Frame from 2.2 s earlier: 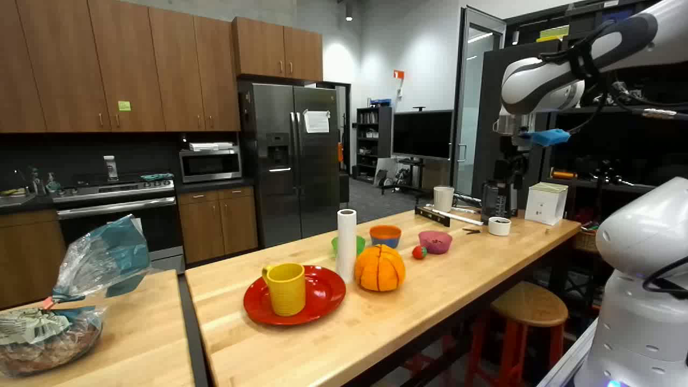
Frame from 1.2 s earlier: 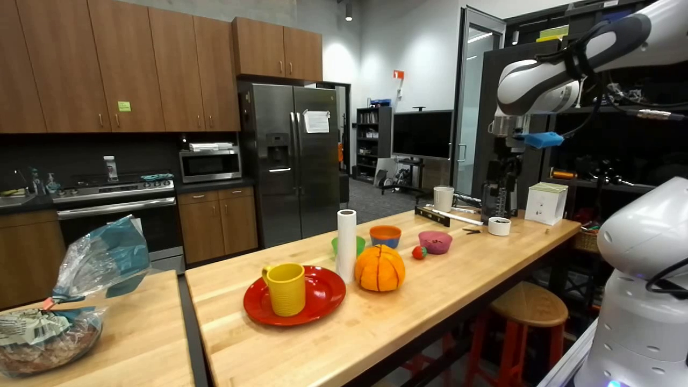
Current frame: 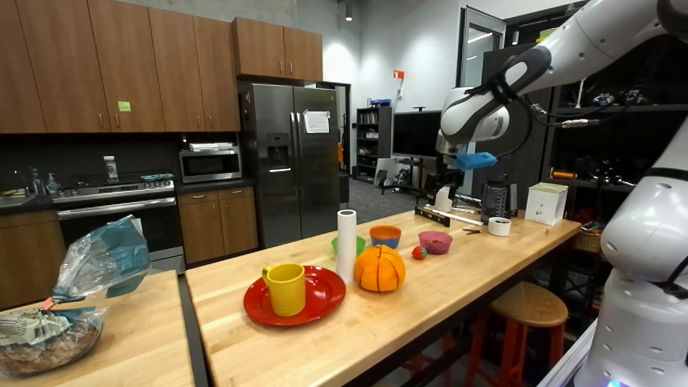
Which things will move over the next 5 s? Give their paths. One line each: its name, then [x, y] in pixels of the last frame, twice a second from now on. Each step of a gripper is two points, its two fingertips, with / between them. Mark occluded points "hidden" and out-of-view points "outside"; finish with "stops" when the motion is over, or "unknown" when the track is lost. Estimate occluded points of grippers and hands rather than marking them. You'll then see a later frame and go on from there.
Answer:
gripper: [450, 201]/[432, 206] [433, 200]/[415, 206] [424, 201]/[406, 206] [424, 201]/[406, 206] [424, 201]/[406, 206] [420, 209]/[402, 214] [413, 218]/[394, 222] [409, 223]/[390, 228] [406, 227]/[388, 232] [404, 230]/[388, 233] [401, 231]/[390, 233]

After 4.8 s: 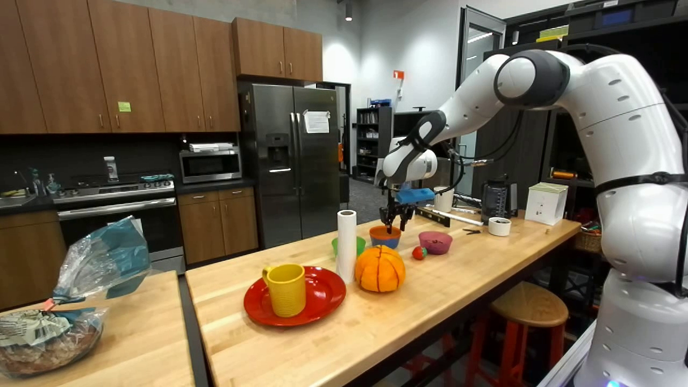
orange bowl: [385, 235] [383, 237] [381, 237] [375, 233] [375, 225] [379, 220] [389, 217] [396, 220] [399, 228] [399, 235] [395, 239]
blue bowl: [385, 240] [383, 241] [381, 241] [376, 241] [375, 242] [375, 242] [375, 242] [375, 242] [375, 242] [371, 243] [364, 245]
green bowl: [348, 247] [348, 247] [348, 247] [346, 249] [343, 249] [343, 249] [343, 249] [343, 249] [343, 249] [339, 250] [332, 251]
gripper: [402, 231]/[389, 233] [399, 232]/[393, 233] [396, 231]/[396, 231] [388, 225]/[387, 225] [389, 218]/[388, 218] [393, 213]/[393, 213] [405, 210]/[405, 210] [413, 214]/[412, 214] [414, 222]/[413, 222] [416, 228]/[415, 228] [411, 231]/[410, 231]

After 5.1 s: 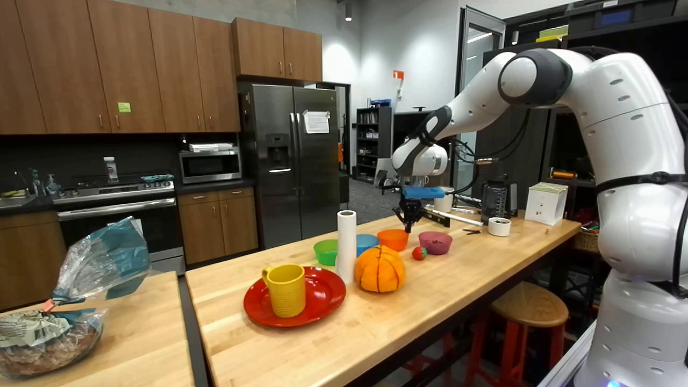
pink bowl with dry food: [435, 242] [435, 242] [435, 242] [435, 242] [435, 242] [435, 242] [435, 242] [435, 242] [434, 242] [429, 241] [421, 232]
gripper: [408, 232]/[408, 232] [405, 233]/[405, 233] [414, 233]/[406, 233] [424, 222]/[406, 222] [437, 214]/[415, 215] [450, 217]/[428, 219] [460, 228]/[438, 230] [463, 236]/[443, 239] [456, 244]/[449, 245] [445, 238]/[444, 238] [436, 229]/[435, 229]

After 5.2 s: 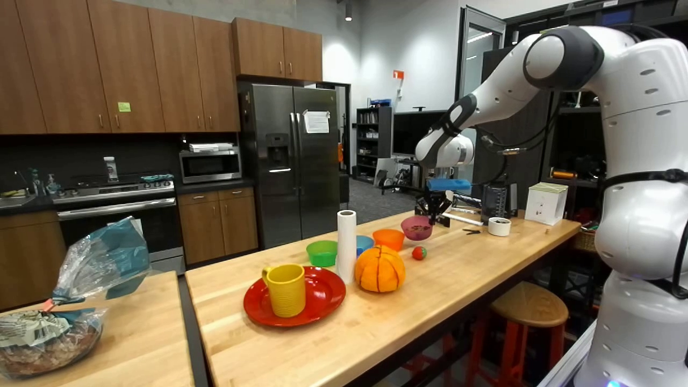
pink bowl with dry food: [417, 228] [406, 220] [400, 214] [397, 209] [394, 210] [393, 211] [392, 213] stops
gripper: [433, 225]/[432, 225] [423, 216]/[422, 216] [415, 210]/[414, 210] [412, 202]/[411, 202] [409, 201]/[408, 201] [406, 200]/[405, 201] [405, 203]/[404, 204] [400, 203]/[399, 203] stops

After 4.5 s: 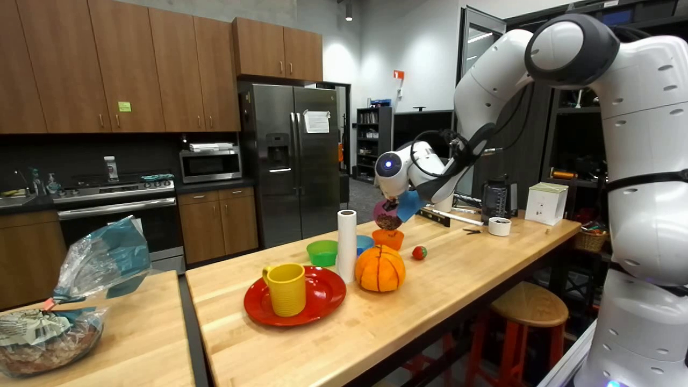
pink bowl with dry food: [388, 214] [387, 213] [388, 213] [388, 214] [380, 213] [371, 212] [361, 213] stops
gripper: [400, 204]/[399, 204] [399, 202]/[398, 202] [401, 203]/[400, 204] [401, 204]/[400, 205] [395, 202]/[394, 203] [382, 202]/[381, 203] [373, 203]/[372, 204] [369, 201]/[368, 202] [366, 199]/[365, 200] [367, 201]/[366, 202] [369, 204]/[368, 205]

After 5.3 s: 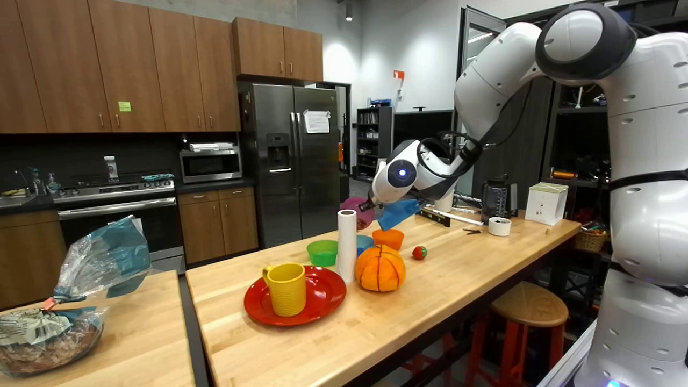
pink bowl with dry food: [357, 213] [358, 214] [359, 214] [360, 215] [360, 215] [358, 217] [353, 212] [344, 205] [332, 204] [327, 206] [324, 208]
gripper: [370, 205]/[369, 205] [372, 205]/[372, 206] [373, 206]/[373, 206] [372, 206]/[372, 207] [371, 206]/[370, 207] [370, 210]/[369, 210] [366, 204]/[365, 204] [357, 198]/[356, 198] [344, 196]/[344, 197] [337, 199]/[336, 199] [335, 203]/[334, 203]

